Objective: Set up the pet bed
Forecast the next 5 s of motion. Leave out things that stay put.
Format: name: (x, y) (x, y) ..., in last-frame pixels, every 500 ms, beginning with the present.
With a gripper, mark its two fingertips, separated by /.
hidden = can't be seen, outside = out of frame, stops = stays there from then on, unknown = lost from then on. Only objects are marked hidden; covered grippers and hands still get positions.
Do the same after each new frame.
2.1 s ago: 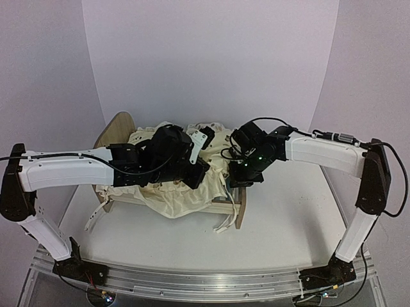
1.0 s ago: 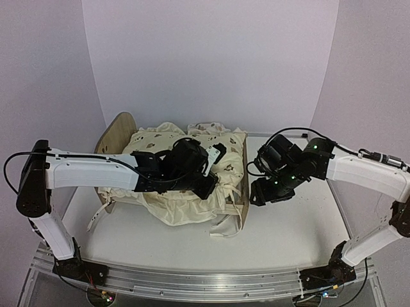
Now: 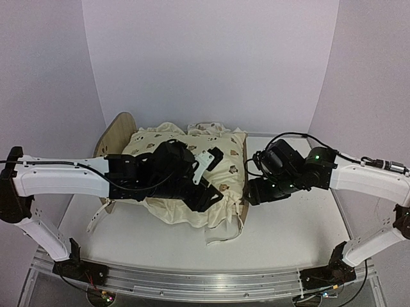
robot's left gripper: (208, 186)/(221, 197) (195, 227)/(205, 235) (204, 231)/(213, 239) (209, 226)/(217, 232) (216, 226)/(216, 226) (221, 248)/(221, 248) (221, 254)/(221, 254) (216, 256)/(216, 256) (218, 257)/(218, 257) (224, 257)/(234, 266) (213, 250)/(225, 260)
robot's right gripper: (245, 197)/(264, 194) (253, 197)/(272, 194) (255, 199)/(273, 196) (253, 201)/(271, 199) (253, 207)/(271, 204) (251, 212)/(268, 209) (247, 220)/(263, 217) (240, 228)/(255, 226) (236, 230)/(250, 227) (243, 224)/(256, 222) (243, 225)/(256, 223)

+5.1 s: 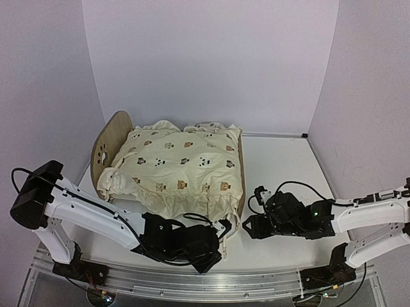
robot's left gripper: (209, 250)/(219, 259) (202, 250)/(209, 256) (204, 249)/(213, 257) (208, 251)/(217, 258) (214, 251)/(216, 252) (208, 235)/(208, 235) (209, 233)/(209, 233) (207, 234)/(207, 234) (205, 233)/(205, 233) (209, 234)/(209, 234) (209, 235)/(209, 235)
robot's right gripper: (243, 225)/(256, 223) (243, 226)/(256, 223) (243, 226)/(256, 223) (243, 226)/(256, 223) (243, 226)/(256, 223) (242, 226)/(254, 223) (225, 241)/(237, 236) (214, 242)/(226, 236) (227, 246)/(240, 240) (211, 247)/(223, 241) (216, 246)/(218, 245)

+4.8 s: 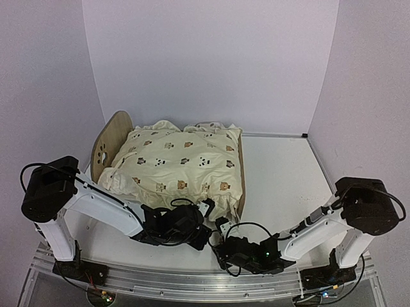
robot's left gripper: (210, 234)/(210, 234) (208, 235)/(208, 235) (209, 222)/(209, 222) (211, 223)/(211, 223) (216, 230)/(216, 230) (217, 231)/(217, 231) (217, 231)/(217, 231) (218, 231)/(218, 231) (224, 228)/(224, 228) (235, 225)/(235, 225) (241, 218)/(241, 218)
robot's right gripper: (213, 248)/(222, 244) (218, 246)/(218, 246) (218, 250)/(218, 250) (219, 246)/(231, 239) (242, 219)/(257, 213) (238, 225)/(249, 220) (236, 223)/(243, 220) (238, 220)/(238, 220) (241, 221)/(241, 221) (242, 223)/(242, 223) (242, 227)/(242, 227)

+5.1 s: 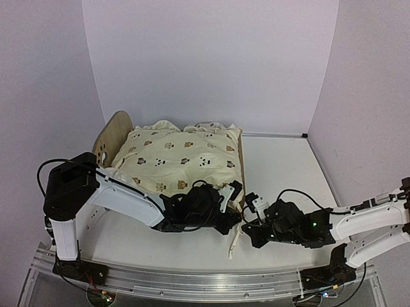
robot's left gripper: (241, 218)/(241, 218) (241, 218)/(241, 218) (241, 218)/(241, 218) (241, 217)/(241, 217) (241, 217)/(241, 217) (240, 218)/(240, 218) (238, 215)/(238, 215) (240, 215)/(240, 215) (234, 215)/(239, 219) (222, 227)/(229, 233) (234, 236)/(241, 243)
robot's right gripper: (243, 228)/(243, 228) (253, 218)/(261, 214) (254, 221)/(261, 217) (242, 222)/(248, 218) (239, 223)/(247, 217) (238, 223)/(246, 218) (235, 220)/(242, 215) (237, 217)/(240, 215) (239, 214)/(239, 214) stops

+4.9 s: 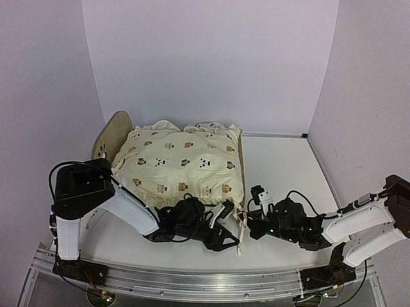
wooden pet bed frame: (163, 168) (163, 168) (163, 168) (163, 168) (163, 168) (163, 168) (163, 168) (163, 167) (163, 163) (163, 158) (165, 163)
cream bear-print mattress: (177, 169) (177, 169) (177, 169) (177, 169) (177, 169) (177, 169) (177, 169) (177, 168) (175, 163) (164, 157) (159, 157)
robot's left gripper: (231, 235)/(238, 242) (244, 241)/(244, 241) (230, 240)/(230, 240) (229, 239)/(229, 239) (229, 247)/(229, 247) (201, 241)/(215, 249) (150, 214)/(163, 217) (145, 203)/(154, 204) (141, 197)/(149, 197) (122, 183)/(130, 181) (116, 187)/(124, 185)
robot's right gripper: (241, 215)/(241, 215) (241, 215)/(241, 215) (246, 203)/(246, 203) (233, 160)/(233, 160) (248, 146)/(249, 146) (240, 121)/(257, 122) (234, 130)/(247, 135) (249, 123)/(253, 129) (238, 133)/(239, 137) (235, 143)/(235, 148) (225, 162)/(225, 166)

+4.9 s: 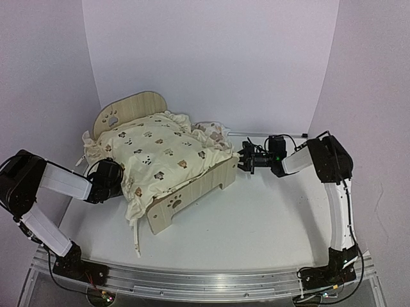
wooden pet bed frame: (163, 162) (174, 166) (188, 172) (202, 178) (209, 181) (209, 181) (209, 181) (209, 181) (212, 178) (221, 176) (221, 176)
cream bear-print mattress: (156, 156) (169, 160) (182, 168) (195, 176) (202, 182) (202, 182) (202, 182) (202, 182) (200, 179) (210, 174) (210, 174)
small ruffled floral pillow: (209, 137) (214, 142) (233, 174) (252, 206) (262, 223) (262, 223) (262, 223) (262, 223) (254, 228) (255, 233) (255, 233)
robot's left gripper: (117, 186)/(124, 184) (120, 185)/(127, 184) (131, 165)/(138, 165) (151, 150)/(159, 151) (143, 135)/(153, 133) (121, 137)/(141, 134) (101, 154)/(122, 146) (118, 175)/(135, 170) (129, 175)/(144, 170) (140, 160)/(158, 156) (114, 149)/(136, 143)
robot's right gripper: (228, 158)/(229, 162) (228, 176)/(229, 178) (207, 253)/(210, 253) (203, 271)/(209, 269) (220, 267)/(232, 259) (233, 238)/(246, 228) (254, 154)/(281, 144) (267, 138)/(289, 134) (275, 154)/(278, 154) (283, 163)/(302, 165) (234, 135)/(258, 132)

